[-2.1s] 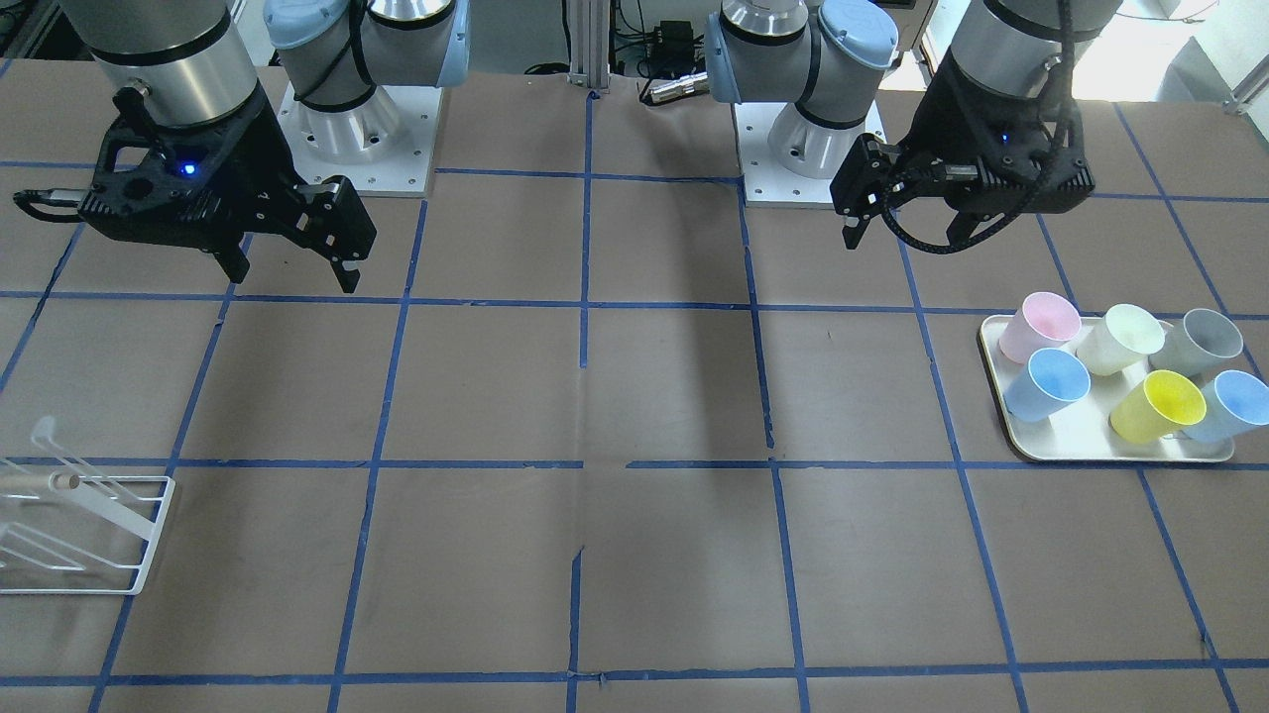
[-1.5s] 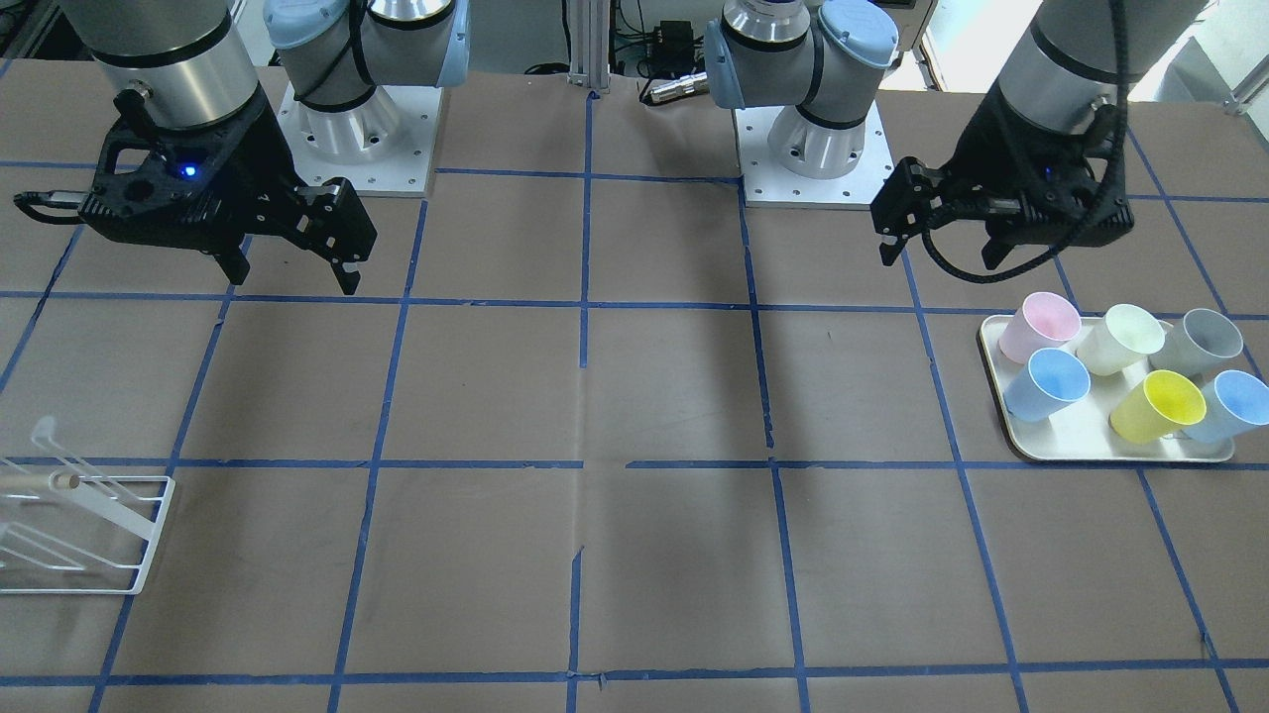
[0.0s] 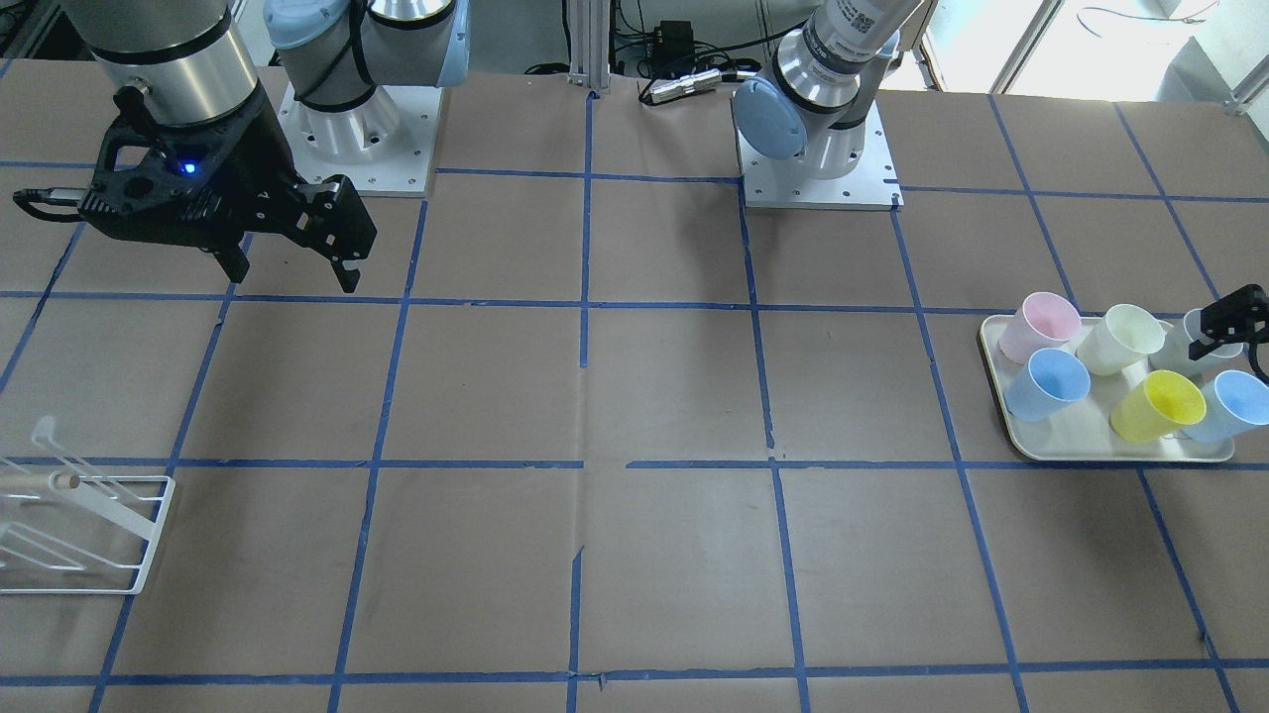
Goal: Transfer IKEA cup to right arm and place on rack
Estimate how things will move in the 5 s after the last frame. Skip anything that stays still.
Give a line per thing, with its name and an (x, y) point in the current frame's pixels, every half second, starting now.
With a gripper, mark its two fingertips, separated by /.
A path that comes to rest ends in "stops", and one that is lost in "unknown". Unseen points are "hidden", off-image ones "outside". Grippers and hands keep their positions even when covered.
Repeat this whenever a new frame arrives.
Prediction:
yellow plastic cup: (1156, 406) (1156, 406) (1156, 406) (1156, 406) (1156, 406) (1159, 405) (1169, 402) (1179, 398) (1131, 381) (1076, 363) (888, 352)
robot's left gripper: outside/(1192, 353) (1256, 409)/(1187, 379) (1251, 421)/(1184, 392) (1234, 432)/(1170, 405) (1217, 431)/(1166, 409) (1198, 428)/(1167, 415) (1186, 423)/(1178, 420) (1210, 413)/(1208, 412) (1222, 395)/(1220, 394) (1110, 378)/(1108, 377) (912, 367)/(911, 366)

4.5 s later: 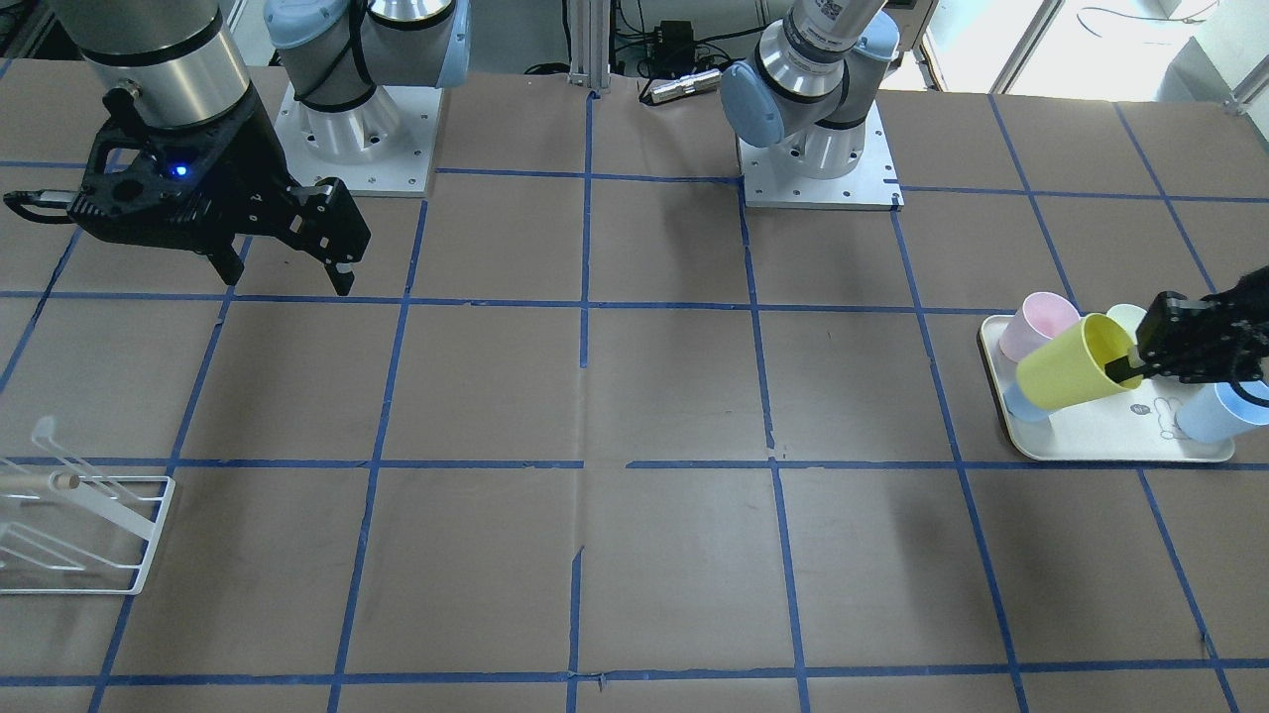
yellow plastic cup: (1075, 362) (884, 352) (738, 313) (624, 251) (516, 185) (466, 133) (456, 118) (452, 112) (450, 118) (448, 127) (412, 150)
robot's left gripper: (1106, 378)/(1105, 377) (908, 367)/(907, 366) (761, 336)/(761, 335) (625, 274)/(625, 272) (524, 217)/(524, 216) (476, 164)/(476, 162) (465, 153)/(466, 151) (464, 148)/(464, 146) (464, 148)/(464, 145) (465, 163)/(475, 105) (485, 162)/(498, 93)
robot's right gripper: (344, 285)/(245, 277) (327, 287)/(232, 280) (275, 245)/(201, 245) (304, 188)/(273, 196) (348, 158)/(346, 166) (376, 157)/(385, 159) (405, 129)/(410, 137) (421, 113)/(422, 126) (439, 113)/(436, 124) (440, 119)/(437, 128) (428, 127)/(426, 136)

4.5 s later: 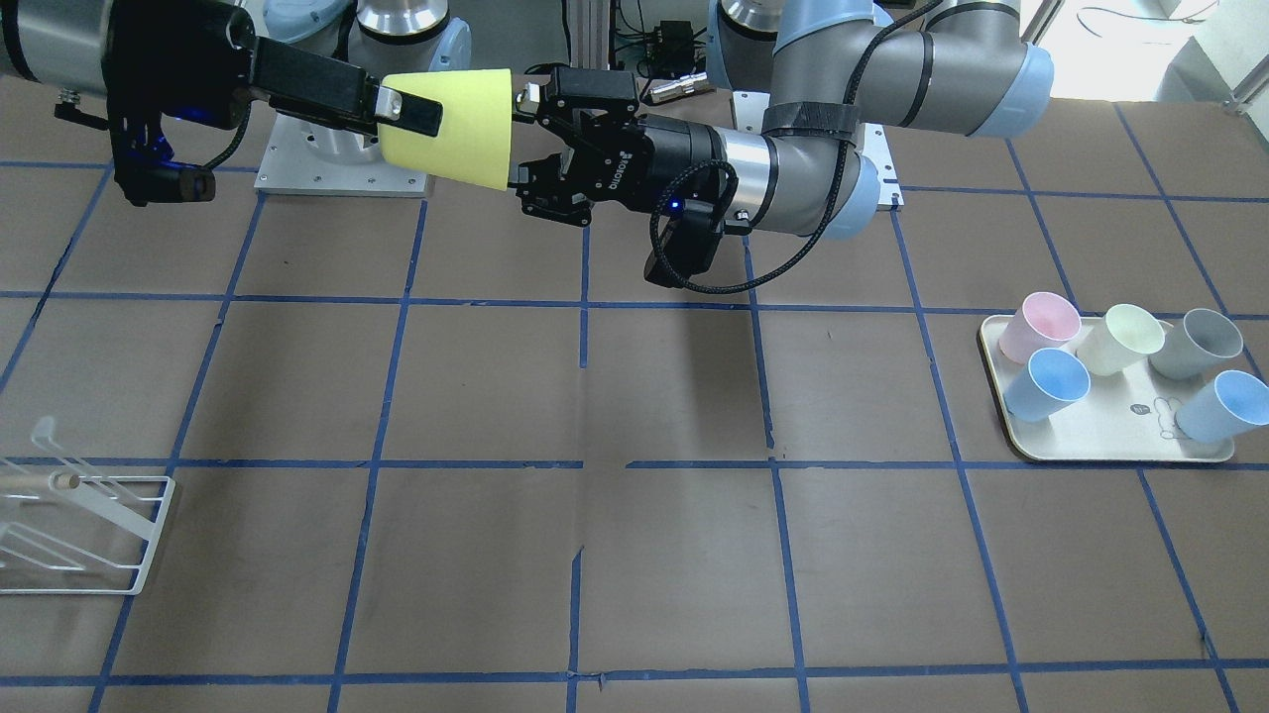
yellow plastic cup: (448, 127) (411, 151) (374, 175) (311, 211) (177, 283) (51, 352) (22, 401) (29, 417) (37, 433) (57, 450) (73, 463)
robot's left gripper: (465, 163)/(475, 104) (486, 162)/(499, 93) (542, 206)/(555, 138) (644, 274)/(639, 221) (747, 340)/(703, 310) (861, 350)/(786, 337) (901, 286)/(806, 277) (906, 259)/(809, 245) (913, 265)/(818, 247) (919, 265)/(824, 248) (946, 254)/(849, 247)
robot's right gripper: (440, 119)/(437, 128) (428, 127)/(425, 136) (395, 137)/(382, 149) (321, 208)/(287, 212) (189, 280)/(128, 271) (65, 342)/outside (29, 389)/outside (31, 413)/outside (50, 422)/outside (69, 445)/outside (85, 459)/outside

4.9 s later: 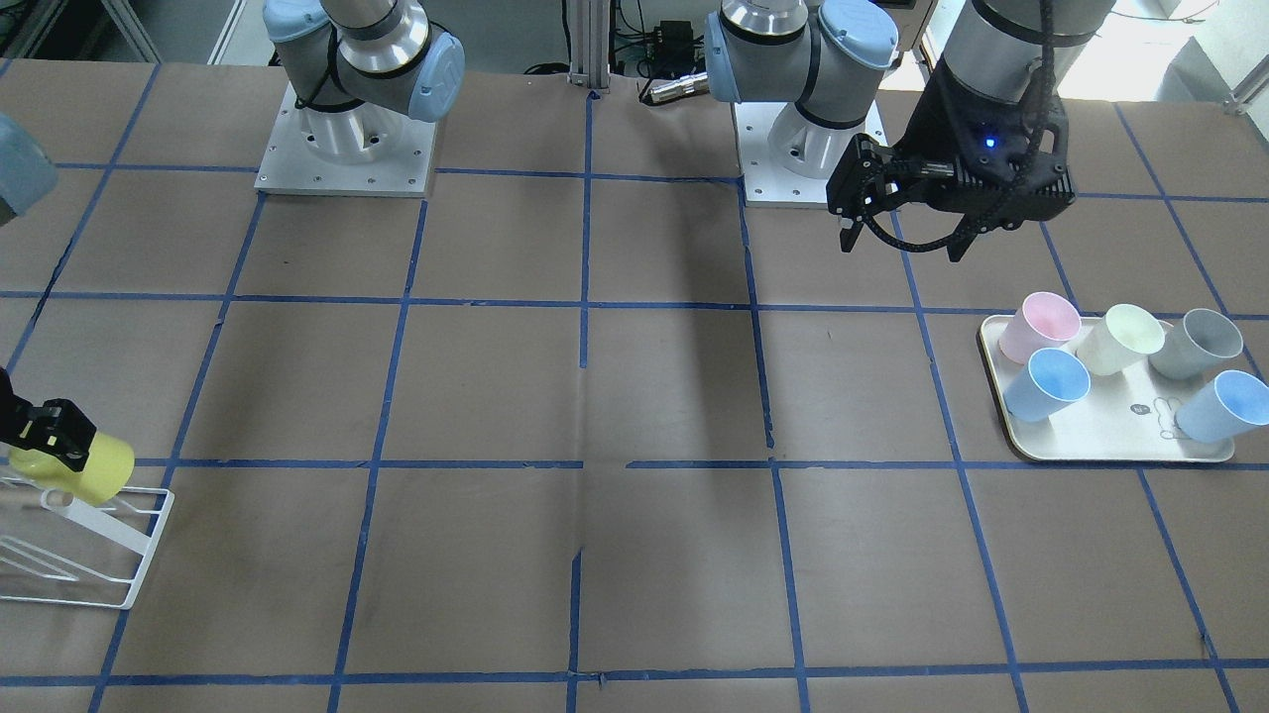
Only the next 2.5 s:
robot's right gripper: (82, 460)/(4, 457) (82, 416)/outside (90, 303)/outside (241, 246)/(131, 244) (364, 245)/(259, 240) (372, 245)/(268, 239)

